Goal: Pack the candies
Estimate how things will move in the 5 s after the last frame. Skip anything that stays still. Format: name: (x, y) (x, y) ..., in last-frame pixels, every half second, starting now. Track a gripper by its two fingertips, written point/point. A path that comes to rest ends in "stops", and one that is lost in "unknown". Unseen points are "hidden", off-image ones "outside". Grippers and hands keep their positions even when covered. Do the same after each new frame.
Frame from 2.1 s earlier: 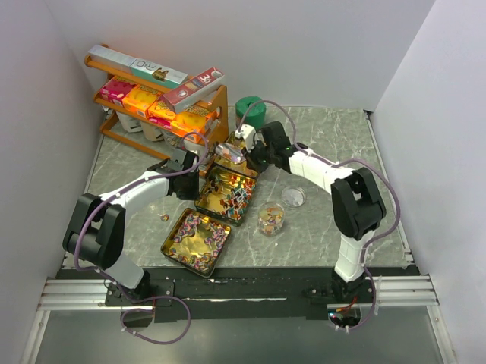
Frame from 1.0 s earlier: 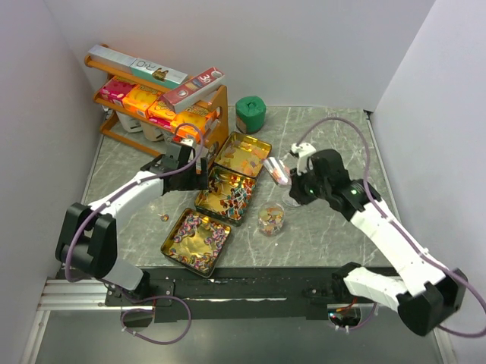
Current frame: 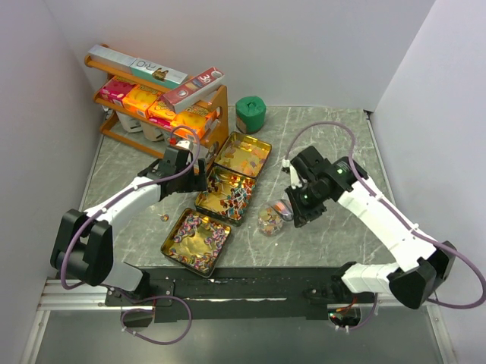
metal scoop: (284, 210) (279, 213) (280, 206) (271, 174) (262, 141) (248, 164) (242, 176) (242, 179) (243, 174) (242, 159) (247, 141)
robot's left gripper: (183, 187)/(206, 185) (182, 186)/(206, 184) (182, 186)/(206, 184) (182, 184)/(206, 183) (182, 184)/(206, 183) (189, 169)/(212, 169) (203, 166)/(224, 166) (201, 162)/(222, 162) (208, 169)/(228, 170) (208, 176)/(228, 176) (193, 176)/(216, 175)
robot's right gripper: (297, 225)/(298, 225) (292, 227)/(293, 226) (294, 222)/(295, 222) (300, 194)/(301, 194) (282, 161)/(282, 160) (267, 180)/(268, 179) (262, 189)/(263, 188) (265, 190)/(266, 189) (260, 182)/(261, 181) (254, 163)/(255, 162) (261, 146)/(261, 145)

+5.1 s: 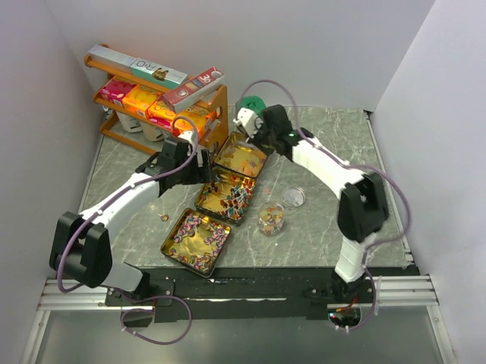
metal scoop: (248, 139) (238, 149) (230, 158) (231, 162) (235, 162) (242, 159) (248, 162) (240, 166) (231, 156) (243, 156) (244, 157)
robot's left gripper: (192, 178)/(214, 176) (189, 190)/(207, 187) (194, 194)/(201, 193) stops
robot's right gripper: (259, 145)/(260, 145) (261, 147)/(261, 146) (249, 149)/(249, 148) (247, 155)/(247, 154) (246, 159)/(246, 158) (256, 154)/(256, 153) (263, 154)/(263, 153) (248, 162)/(248, 162) (243, 157)/(243, 156) (253, 156)/(253, 156) (258, 159)/(258, 158)

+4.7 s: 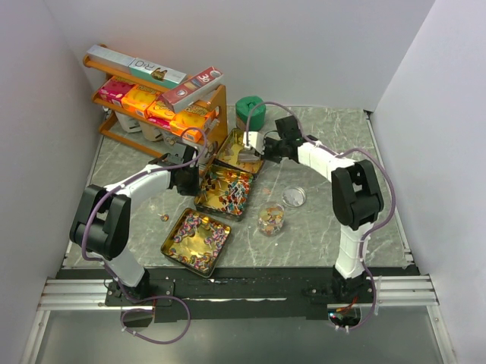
metal scoop: (250, 156) (239, 158) (233, 156) (228, 158) (228, 160) (227, 163) (230, 165) (230, 162) (242, 165) (267, 180) (281, 209)
robot's left gripper: (197, 194)/(199, 194) (197, 194)/(199, 194) (196, 193)/(198, 193) (196, 194)/(197, 194) (195, 195)/(197, 195) (195, 195)/(197, 195) (196, 196)/(198, 196) (196, 195)/(199, 195) (194, 189)/(207, 189) (188, 182)/(211, 180) (187, 183)/(211, 181)
robot's right gripper: (262, 157)/(262, 156) (253, 159)/(253, 158) (245, 158)/(245, 157) (238, 161)/(238, 161) (239, 169)/(239, 168) (239, 173)/(239, 172) (242, 176)/(243, 175) (245, 175)/(245, 174) (251, 171)/(252, 170) (283, 195)/(284, 195) (295, 222)/(295, 222)

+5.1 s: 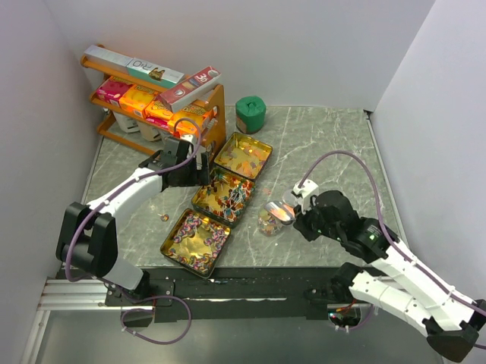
metal scoop: (281, 212) (282, 212) (279, 212) (279, 218) (280, 224) (292, 214) (310, 176) (314, 168) (313, 171) stops
robot's left gripper: (187, 183)/(211, 181) (188, 182)/(211, 180) (189, 182)/(212, 180) (190, 182)/(213, 180) (190, 181)/(213, 179) (190, 179)/(213, 177) (187, 179)/(210, 175) stops
robot's right gripper: (295, 224)/(295, 223) (295, 223)/(295, 223) (292, 224)/(293, 223) (294, 233)/(294, 232) (291, 231)/(292, 231) (304, 215)/(305, 215) (320, 170)/(320, 170) (315, 167)/(321, 169) (293, 174)/(304, 175) (279, 192)/(285, 193) (280, 194)/(280, 194)

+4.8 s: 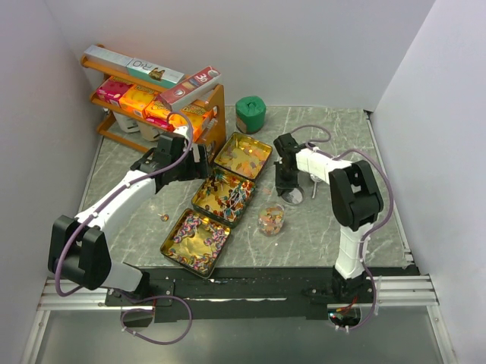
round silver jar lid: (292, 196) (290, 189) (281, 177) (270, 196) (265, 203) (264, 204) (264, 203) (264, 204) (265, 203) (265, 207) (266, 210)
robot's left gripper: (188, 175)/(211, 172) (192, 178)/(214, 176) (216, 174)/(235, 175) (249, 177)/(255, 185) (258, 188)/(258, 199) (262, 195)/(258, 202) (257, 203)/(256, 203) (258, 202)/(259, 202) (261, 201)/(261, 202) (262, 204)/(262, 204) (260, 202)/(264, 205)
robot's right gripper: (280, 194)/(281, 194) (281, 182)/(281, 182) (276, 183)/(276, 183) (274, 197)/(274, 197) (269, 203)/(269, 203) (265, 203)/(265, 203) (265, 197)/(265, 197) (270, 189)/(278, 191) (273, 200)/(283, 200) (269, 199)/(278, 198) (270, 202)/(271, 202)

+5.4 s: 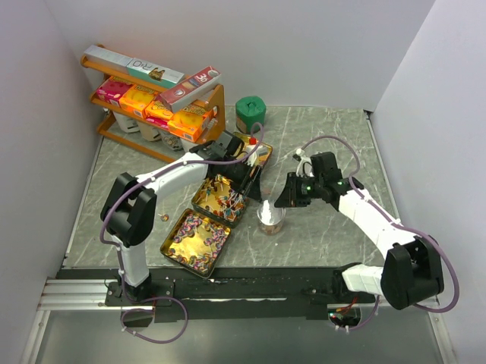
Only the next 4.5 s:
round silver jar lid: (270, 212) (273, 212) (274, 212) (275, 210) (280, 208) (283, 205) (281, 206) (277, 202) (273, 192) (269, 188)
clear candy jar: (270, 218) (273, 216) (276, 216) (277, 215) (280, 214) (283, 212) stops
robot's left gripper: (255, 197)/(262, 201) (255, 197)/(263, 201) (256, 199)/(264, 204) (257, 201)/(265, 206) (258, 197)/(267, 202) (265, 192)/(273, 197) (270, 192)/(276, 196) (264, 190)/(276, 196) (259, 179)/(264, 189) (263, 190)/(263, 190)
robot's right gripper: (276, 204)/(278, 204) (278, 204)/(285, 205) (282, 204)/(287, 206) (284, 202)/(287, 203) (291, 200)/(293, 201) (294, 199)/(296, 199) (294, 199)/(296, 200) (287, 198)/(289, 198) (283, 182)/(284, 181) (278, 179)/(279, 179)

